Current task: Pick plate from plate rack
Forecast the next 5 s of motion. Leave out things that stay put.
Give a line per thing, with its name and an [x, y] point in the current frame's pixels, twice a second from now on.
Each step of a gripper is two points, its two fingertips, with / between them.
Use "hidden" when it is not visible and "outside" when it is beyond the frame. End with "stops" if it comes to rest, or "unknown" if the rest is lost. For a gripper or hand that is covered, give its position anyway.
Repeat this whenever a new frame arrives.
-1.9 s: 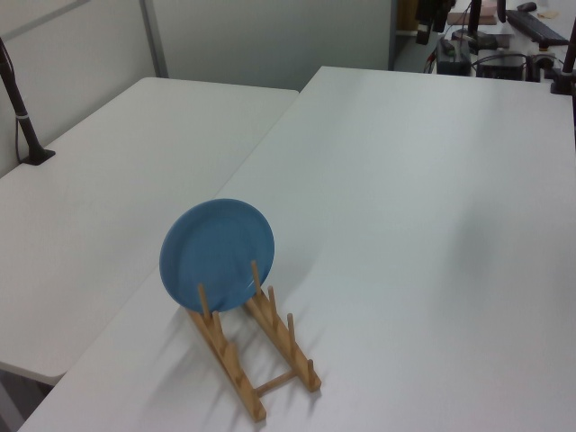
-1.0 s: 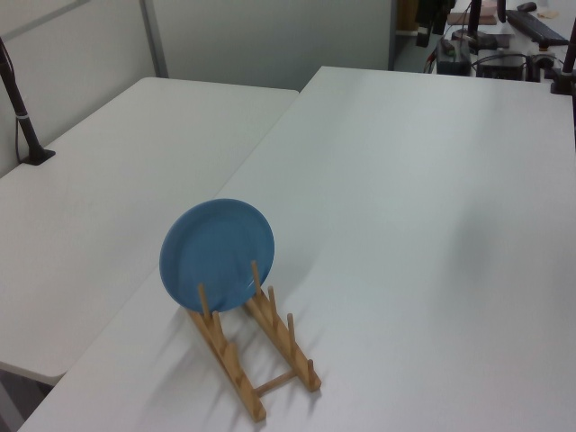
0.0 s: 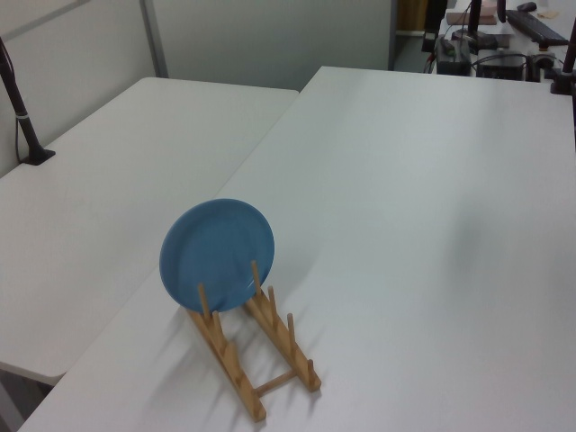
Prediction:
blue plate: [217, 255] [217, 255] [217, 255] [217, 255] [217, 255] [217, 255] [217, 255] [217, 255] [217, 254] [217, 253] [212, 242]
gripper: [432, 37]/[427, 51] [417, 40]/[418, 55] [379, 28]/[381, 46] [318, 87]/[303, 121] [297, 143]/[278, 181] [281, 173]/[260, 211] [272, 186]/[251, 223] [264, 205]/[253, 224] [257, 211]/[255, 214] [256, 210]/[255, 213] [253, 200]/[251, 203]

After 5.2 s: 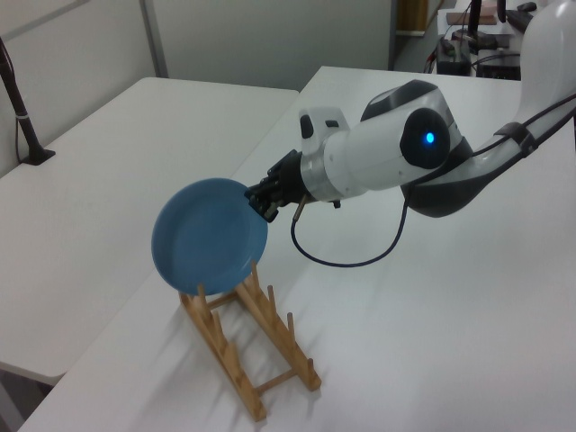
blue plate: [210, 237] [205, 211] [210, 159] [253, 124] [344, 121] [403, 132] [429, 157] [438, 180] [441, 194] stops
gripper: [251, 195]/[250, 197] [249, 171]/[247, 174] [258, 124]/[256, 126] [296, 89]/[294, 90] [361, 82]/[360, 83] [408, 94]/[408, 95] [427, 126]/[427, 127] [440, 148]/[440, 150] [437, 169]/[437, 171] [431, 145]/[432, 159] [435, 83]/[423, 99]

